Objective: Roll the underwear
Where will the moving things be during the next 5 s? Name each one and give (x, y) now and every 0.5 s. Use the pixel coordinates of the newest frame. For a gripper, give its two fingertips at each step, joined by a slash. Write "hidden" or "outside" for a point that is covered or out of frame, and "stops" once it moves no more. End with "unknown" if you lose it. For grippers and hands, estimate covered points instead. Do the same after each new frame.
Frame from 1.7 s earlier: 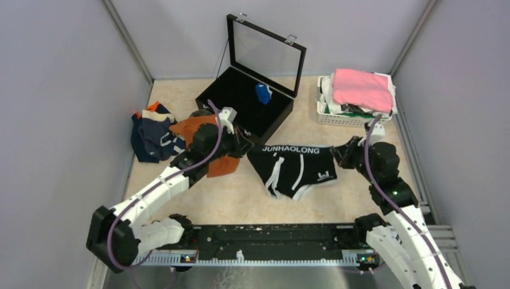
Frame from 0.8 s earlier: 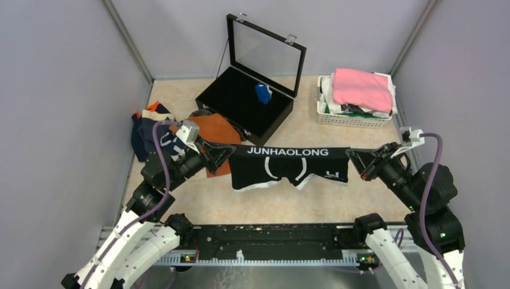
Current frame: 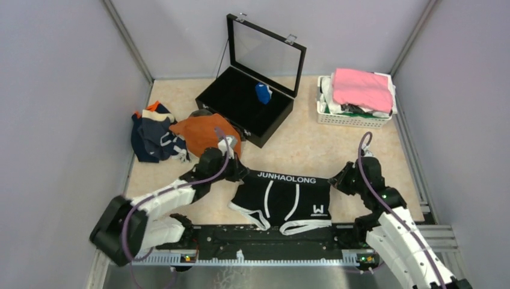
black boxer briefs with white trim: (284, 200) (291, 186) (292, 183) (292, 183) (292, 183) (292, 183) (292, 183) (292, 183) (298, 182) (304, 182) (304, 181)
robot's left gripper: (248, 170)/(248, 170) (255, 144)/(262, 145) (248, 141)/(259, 142) (243, 154)/(255, 155) (242, 158)/(254, 159) (242, 158)/(254, 160) (242, 158)/(254, 160) (242, 159)/(254, 160) (261, 158)/(273, 162) (275, 166)/(288, 171) (272, 156)/(285, 159)
robot's right gripper: (330, 180)/(330, 181) (335, 162)/(335, 163) (331, 160)/(343, 165) (328, 170)/(341, 174) (333, 165)/(340, 168) (330, 164)/(337, 167) (331, 169)/(338, 172) (333, 168)/(334, 169) (341, 170)/(342, 170) (349, 170)/(349, 170) (348, 175)/(348, 175)

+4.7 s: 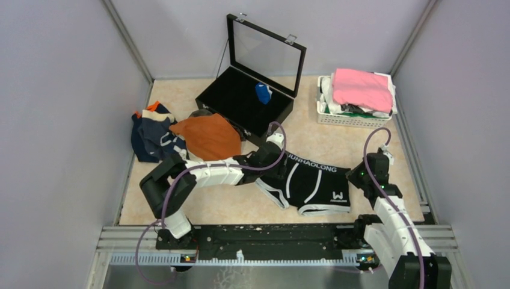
black boxer briefs with white trim: (305, 182) (304, 180) (304, 170) stops
robot's left gripper: (272, 164)/(285, 169) (274, 149)/(287, 152) (287, 134)/(299, 139) (293, 143)/(307, 151) (317, 197)/(327, 209) (331, 200)/(340, 213) (329, 204)/(337, 215) (332, 208)/(338, 217) (331, 207)/(337, 215) (331, 207)/(336, 214) (332, 208)/(332, 208)

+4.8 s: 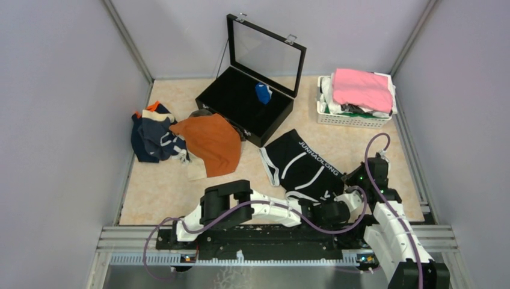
black boxer briefs with white trim: (304, 170) (304, 169) (307, 170) (312, 171) (316, 171) (314, 169) (311, 167) stops
robot's left gripper: (332, 208)/(334, 210) (328, 207)/(328, 207) (327, 206)/(327, 206) (336, 210)/(336, 210) (327, 184)/(327, 184) (309, 163)/(309, 163) (300, 152)/(300, 152) (296, 150)/(296, 150) (293, 151)/(293, 151) (291, 152)/(291, 152) (288, 153)/(288, 153)
robot's right gripper: (343, 178)/(344, 178) (345, 177)/(345, 177) (349, 170)/(349, 170) (358, 166)/(358, 166) (353, 160)/(353, 160) (344, 149)/(344, 149) (332, 147)/(332, 147) (329, 140)/(329, 140) (327, 138)/(328, 139) (326, 138)/(326, 138) (322, 137)/(322, 137)

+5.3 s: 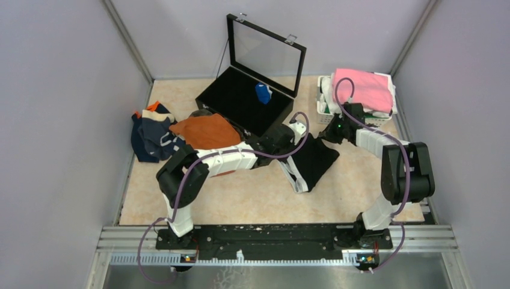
black boxer briefs with white trim: (309, 163) (308, 163) (308, 163) (308, 163) (308, 163) (306, 164) (308, 169) stops
robot's left gripper: (287, 151)/(287, 151) (281, 152)/(283, 154) (274, 149)/(284, 155) (274, 151)/(285, 156) (278, 156)/(286, 159) (280, 163)/(281, 164) (284, 176)/(284, 176) (288, 182)/(288, 182) stops
robot's right gripper: (319, 136)/(320, 137) (317, 132)/(323, 135) (323, 133)/(332, 138) (326, 146)/(336, 151) (326, 147)/(336, 152) (326, 147)/(336, 152) (307, 142)/(318, 145) (287, 139)/(299, 139) (285, 146)/(296, 144) (286, 151)/(295, 149) (291, 149)/(293, 149)

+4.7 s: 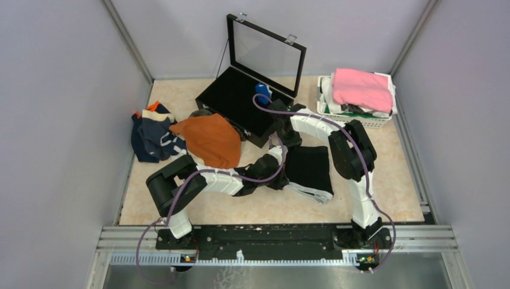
black boxer briefs with white trim: (308, 172) (305, 174) (289, 169) (291, 174) (294, 181) (298, 188) (298, 179) (299, 171) (298, 174) (298, 178) (299, 181)
robot's left gripper: (288, 182)/(288, 182) (282, 182)/(282, 182) (262, 162)/(262, 162) (268, 164)/(268, 164) (277, 176)/(277, 176) (283, 189)/(283, 189) (283, 191)/(283, 191) (275, 168)/(275, 168) (278, 171)/(278, 171) (283, 180)/(283, 180) (287, 190)/(287, 190)
robot's right gripper: (287, 151)/(294, 149) (293, 149)/(293, 148) (291, 140)/(292, 140) (299, 142)/(299, 142) (306, 149)/(307, 149) (312, 161)/(313, 161) (313, 159)/(313, 159) (310, 141)/(310, 141) (317, 153)/(318, 153) (318, 161)/(319, 161) (318, 164)/(318, 164)

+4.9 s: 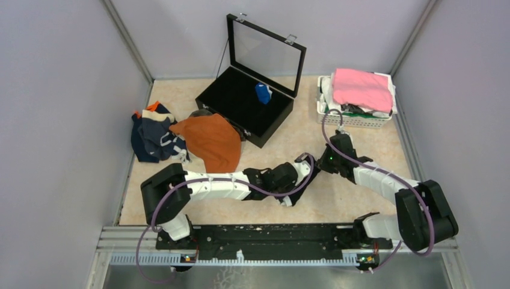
black boxer briefs with white trim: (299, 180) (300, 182) (301, 183) (304, 184) (304, 184) (304, 185) (304, 185) (304, 185) (304, 185) (303, 178) (301, 169)
robot's left gripper: (286, 190)/(286, 190) (293, 191)/(293, 191) (297, 197)/(297, 197) (298, 204)/(302, 208) (297, 204)/(303, 210) (298, 195)/(307, 206) (313, 206)/(318, 213) (323, 218)/(323, 218) (312, 218)/(312, 218) (290, 201)/(290, 201) (273, 177)/(273, 177)
robot's right gripper: (318, 164)/(318, 164) (316, 163)/(317, 163) (316, 163)/(316, 163) (315, 163)/(318, 164) (320, 158)/(329, 161) (319, 157)/(328, 159) (314, 154)/(319, 155) (302, 153)/(303, 153) (294, 155)/(294, 155) (303, 157)/(303, 157) (313, 163)/(314, 163)

